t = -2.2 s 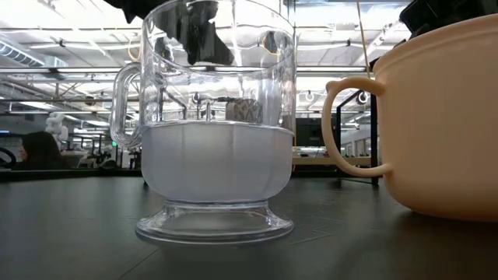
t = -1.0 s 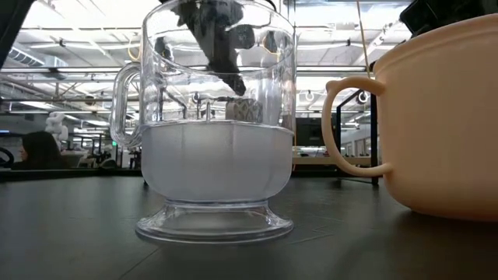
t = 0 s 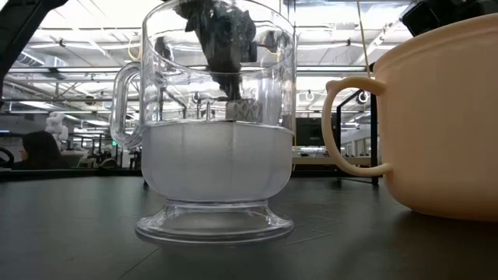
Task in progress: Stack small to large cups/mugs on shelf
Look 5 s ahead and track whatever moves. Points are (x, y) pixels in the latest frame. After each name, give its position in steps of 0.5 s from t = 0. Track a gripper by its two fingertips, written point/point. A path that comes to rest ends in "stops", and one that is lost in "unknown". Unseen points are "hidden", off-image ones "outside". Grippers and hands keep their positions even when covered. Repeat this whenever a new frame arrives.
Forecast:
small grey patterned cup: (244, 128) (244, 128) (244, 128) (244, 128) (242, 128) (240, 128) (234, 129) (224, 129) (214, 129) (206, 129) (207, 129)
left gripper: (233, 111)/(239, 107) (229, 112)/(236, 109) (227, 113)/(235, 109) (227, 113)/(235, 109) (227, 113)/(234, 110) (225, 113)/(232, 110) (221, 114)/(228, 111) (211, 114)/(218, 111) (201, 113)/(208, 110) (193, 113)/(202, 109) (196, 112)/(212, 108)

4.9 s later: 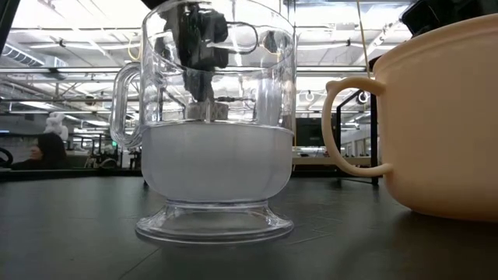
left gripper: (196, 112)/(212, 108) (197, 112)/(213, 107) (200, 76)/(213, 77) (171, 41)/(181, 42) (155, 43)/(163, 38) (153, 65)/(162, 58) (153, 82)/(162, 74) stops
right gripper: (371, 66)/(391, 71) (371, 66)/(391, 71) (371, 66)/(391, 71) (371, 66)/(391, 71) (371, 66)/(391, 71) (371, 66)/(391, 71) (371, 66)/(391, 71) (371, 66)/(391, 71) (371, 66)/(391, 71) (373, 67)/(393, 71) (382, 67)/(408, 70)

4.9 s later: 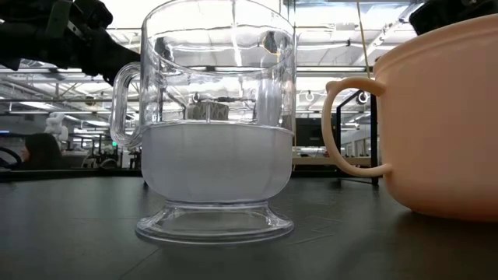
right gripper: (381, 68)/(403, 72) (387, 59)/(428, 62) (385, 42)/(440, 38) (384, 26)/(452, 14) (389, 19)/(465, 6) (386, 42)/(461, 35) (380, 67)/(451, 62) (380, 79)/(444, 73) (381, 87)/(433, 78) (384, 89)/(422, 81) (388, 90)/(415, 82)

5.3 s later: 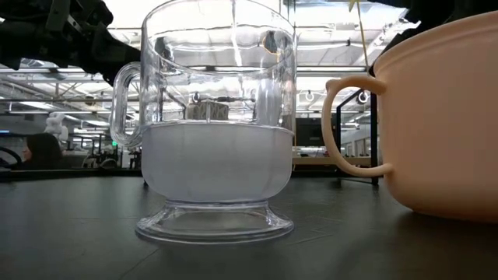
peach plastic mug: (443, 121) (443, 121) (444, 120) (447, 111) (434, 118) (402, 91) (361, 72) (322, 71) (300, 96) (274, 114) (261, 127)
left gripper: (154, 80)/(163, 72) (153, 82)/(163, 74) (153, 82)/(163, 74) (153, 83)/(162, 75) (153, 83)/(162, 75) (153, 84)/(162, 76) (153, 84)/(162, 76) (151, 88)/(161, 80) stops
right gripper: (391, 90)/(411, 82) (389, 91)/(408, 83) (388, 93)/(406, 86) (386, 101)/(405, 91) (374, 104)/(392, 94) (355, 80)/(371, 71) (333, 61)/(348, 54) (309, 58)/(323, 52) (290, 84)/(303, 79) (266, 101)/(278, 97) (254, 114)/(265, 110)

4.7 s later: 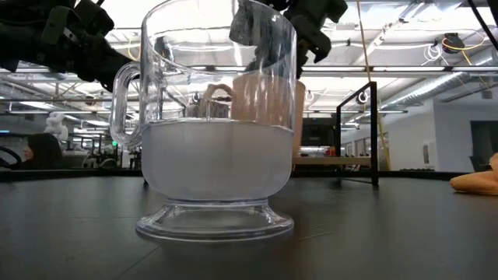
peach plastic mug: (263, 119) (260, 132) (258, 144) (260, 147) stops
right gripper: (255, 107)/(267, 103) (253, 119)/(264, 115) (251, 129)/(263, 125) (253, 132)/(265, 128) (248, 128)/(266, 126) (242, 116)/(269, 117) (241, 98)/(269, 97) (250, 64)/(272, 66) (311, 24)/(327, 27) (362, 26)/(378, 32) (384, 63)/(399, 75)

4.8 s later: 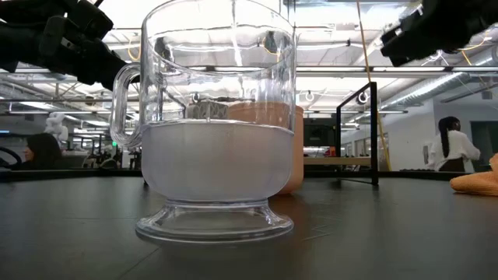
left gripper: (149, 91)/(159, 83) (149, 92)/(159, 85) (153, 85)/(162, 77) (161, 66)/(174, 58) (175, 51)/(193, 45) (207, 42)/(226, 38) (244, 57)/(265, 57) (254, 81)/(284, 90) (244, 82)/(289, 91) (247, 100)/(304, 101) (246, 111)/(307, 112)
right gripper: (383, 51)/(396, 64) (387, 80)/(403, 92) (388, 97)/(407, 110) (387, 96)/(406, 110) (388, 96)/(406, 110) (388, 96)/(406, 110) (389, 98)/(407, 111) (389, 101)/(408, 113) (390, 103)/(409, 114) stops

